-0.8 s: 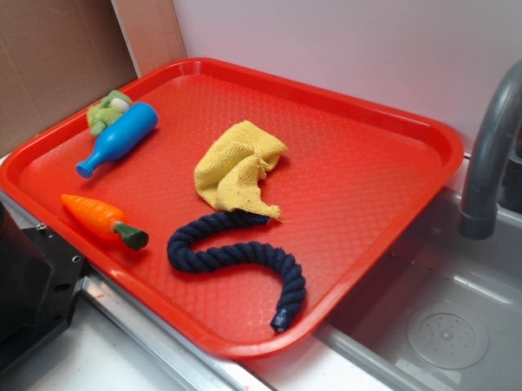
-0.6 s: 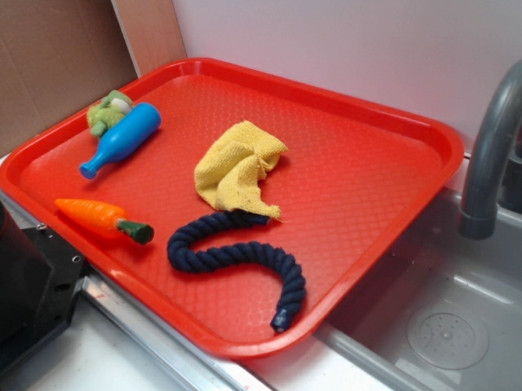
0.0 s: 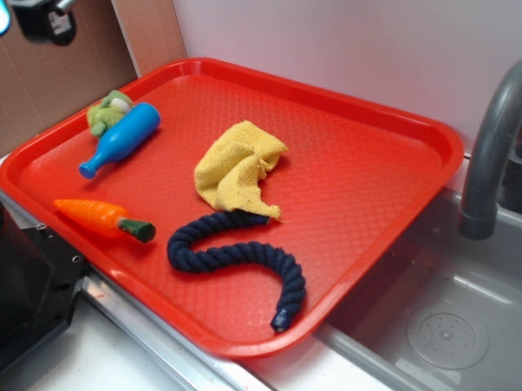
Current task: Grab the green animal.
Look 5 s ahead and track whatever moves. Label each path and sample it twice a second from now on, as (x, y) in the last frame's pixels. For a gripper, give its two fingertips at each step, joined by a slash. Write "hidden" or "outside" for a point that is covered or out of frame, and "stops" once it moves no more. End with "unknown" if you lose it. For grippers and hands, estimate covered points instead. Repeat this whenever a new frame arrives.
green plush turtle: (110, 114) (110, 116) (110, 116) (113, 114) (128, 107) (111, 121) (107, 134) (105, 139) stops
blue plastic bottle: (124, 137) (128, 138) (128, 138) (127, 138) (128, 138) (127, 148) (127, 173) (126, 186) stops
robot's right gripper: (1, 36)/(58, 40) outside/(61, 69) (12, 80)/(76, 74) (102, 100)/(153, 84) (140, 99)/(184, 89) (130, 89)/(153, 84) (59, 86)/(79, 81) (2, 58)/(38, 66) (21, 73)/(38, 107) (21, 73)/(38, 107) (24, 97)/(31, 139)

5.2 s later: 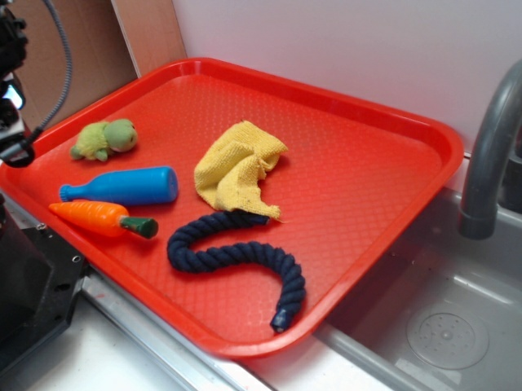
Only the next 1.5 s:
robot's right gripper: (34, 103)/(41, 146) (37, 104)/(47, 146) (61, 106)/(69, 146) (121, 118)/(126, 155)

